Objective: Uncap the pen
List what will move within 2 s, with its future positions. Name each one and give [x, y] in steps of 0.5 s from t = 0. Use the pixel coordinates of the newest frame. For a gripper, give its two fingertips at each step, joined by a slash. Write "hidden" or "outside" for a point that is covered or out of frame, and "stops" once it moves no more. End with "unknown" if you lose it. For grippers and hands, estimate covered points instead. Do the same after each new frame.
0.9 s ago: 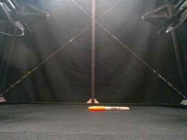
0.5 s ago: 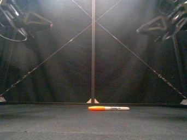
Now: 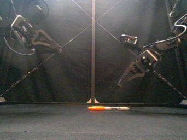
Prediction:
marker pen with orange cap: [109, 108] [109, 108] [103, 100] [99, 95] [98, 94]
robot's left gripper: [57, 52]/[53, 46] [59, 58]/[55, 51] [70, 77]/[68, 74] [73, 83]/[72, 81] [79, 89]/[77, 89]
robot's right gripper: [119, 81]/[117, 83] [116, 100]/[115, 100] [109, 89]/[108, 89] [106, 86]/[105, 86] [105, 85]/[104, 85]

